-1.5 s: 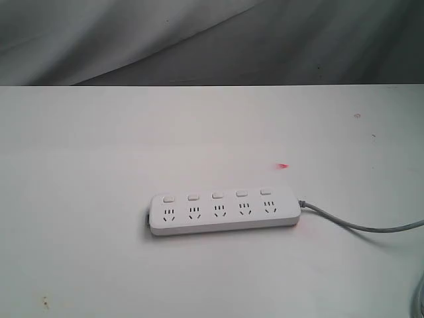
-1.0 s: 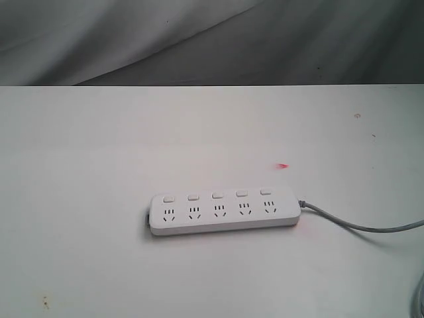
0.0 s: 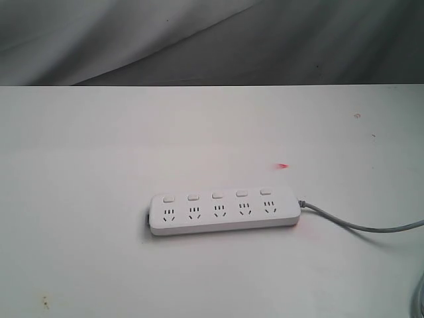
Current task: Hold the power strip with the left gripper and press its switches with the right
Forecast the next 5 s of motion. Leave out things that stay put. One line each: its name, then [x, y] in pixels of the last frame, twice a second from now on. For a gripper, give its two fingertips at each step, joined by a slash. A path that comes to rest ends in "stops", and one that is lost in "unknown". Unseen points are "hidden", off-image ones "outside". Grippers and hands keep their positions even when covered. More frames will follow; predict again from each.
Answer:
robot's left gripper: outside [10, 194]/[10, 194] [93, 189]/[93, 189] [89, 169]/[102, 200] [95, 160]/[115, 209] [123, 152]/[145, 206] [145, 180]/[154, 236] [154, 179]/[165, 231] [159, 177]/[168, 228] [159, 188]/[167, 237] [159, 190]/[166, 238]

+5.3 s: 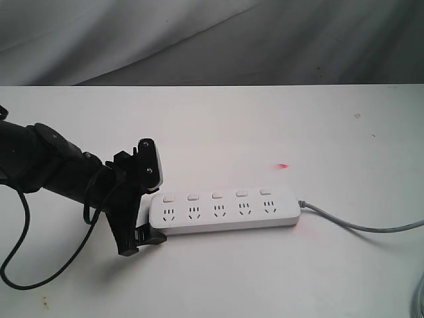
robot's right gripper: outside outside outside outside outside outside outside [419, 93]/[419, 93] [293, 117]/[293, 117] [218, 143]/[218, 143] [192, 159]/[192, 158]

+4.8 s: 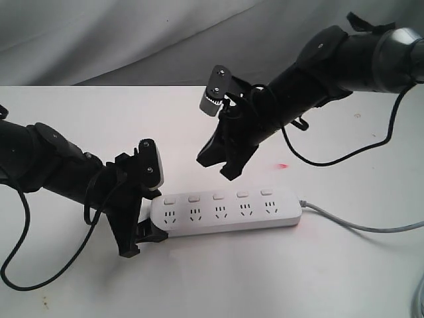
robot's right gripper: [199, 160]/[199, 160] [187, 165]/[193, 150] [170, 178]/[180, 157] [161, 187]/[170, 165] [158, 197]/[166, 174] [163, 193]/[172, 170] [164, 192]/[172, 170] [160, 196]/[168, 173] [163, 197]/[170, 174] [163, 201]/[170, 178] [162, 202]/[169, 179]

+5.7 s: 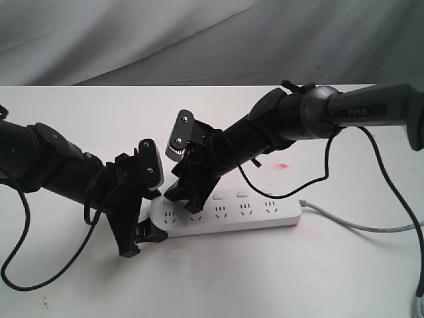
robot's right gripper: [168, 201]/[175, 178] [168, 202]/[175, 179] [167, 206]/[173, 183] [168, 194]/[173, 169] [185, 184]/[191, 161] [191, 193]/[196, 170] [185, 197]/[191, 174] [186, 198]/[192, 175] [191, 195]/[197, 173] [190, 197]/[196, 175] [189, 200]/[196, 178]

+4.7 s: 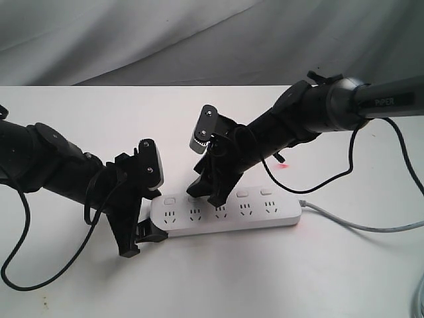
robot's right gripper: [190, 198]/[196, 176] [186, 205]/[193, 183] [189, 187]/[194, 163] [208, 173]/[214, 150] [210, 189]/[215, 167] [212, 192]/[216, 169] [210, 195]/[216, 173] [209, 199]/[215, 178] [213, 202]/[219, 181] stops

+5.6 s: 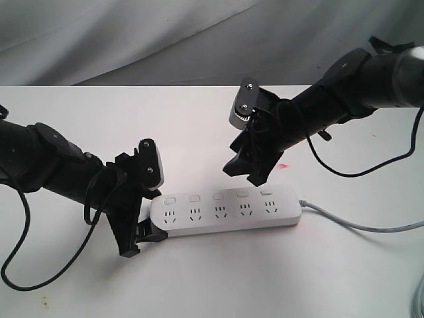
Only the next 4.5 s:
robot's right gripper: [226, 172]/[233, 150] [236, 181]/[242, 159] [236, 188]/[242, 166] [235, 193]/[241, 172] [233, 197]/[239, 178] [237, 199]/[243, 180] [237, 191]/[244, 173] [262, 172]/[269, 152] [260, 181]/[267, 161] [260, 187]/[267, 168]

